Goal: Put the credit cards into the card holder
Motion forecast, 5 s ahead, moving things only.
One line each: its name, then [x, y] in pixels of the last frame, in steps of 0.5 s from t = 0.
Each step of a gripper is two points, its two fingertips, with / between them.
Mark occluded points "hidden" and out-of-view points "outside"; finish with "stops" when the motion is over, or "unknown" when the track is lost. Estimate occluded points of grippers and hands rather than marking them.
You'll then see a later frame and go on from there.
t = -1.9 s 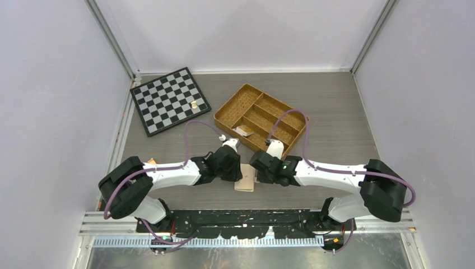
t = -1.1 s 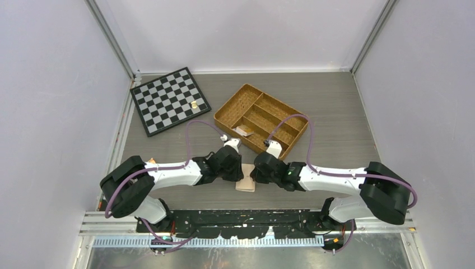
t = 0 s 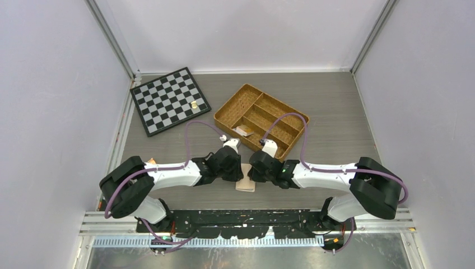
robot's right gripper: [249, 174]/[249, 174] [249, 174]/[249, 174] [246, 172]/[246, 172] [248, 177]/[248, 177] [250, 180]/[250, 180] [247, 172]/[247, 172] [255, 174]/[262, 175] [250, 174]/[259, 174] [250, 175]/[254, 176] [248, 177]/[256, 178] [251, 177]/[260, 178]

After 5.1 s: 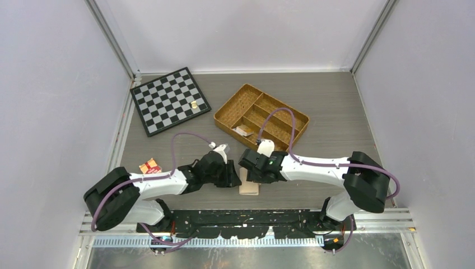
robot's right gripper: [251, 177]/[260, 178] [252, 180]/[259, 180] [255, 179]/[255, 179] [255, 178]/[255, 178] [250, 178]/[250, 178] [249, 179]/[249, 179] stops

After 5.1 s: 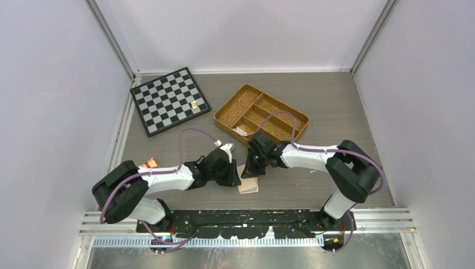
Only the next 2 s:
robot's left gripper: [236, 181]/[240, 182] [231, 180]/[239, 181] [207, 150]/[224, 148] [171, 125]/[192, 122] [166, 129]/[188, 128]
robot's right gripper: [244, 176]/[244, 176] [245, 174]/[247, 175] [260, 140]/[277, 144] [311, 127]/[332, 135] [314, 128]/[336, 135]

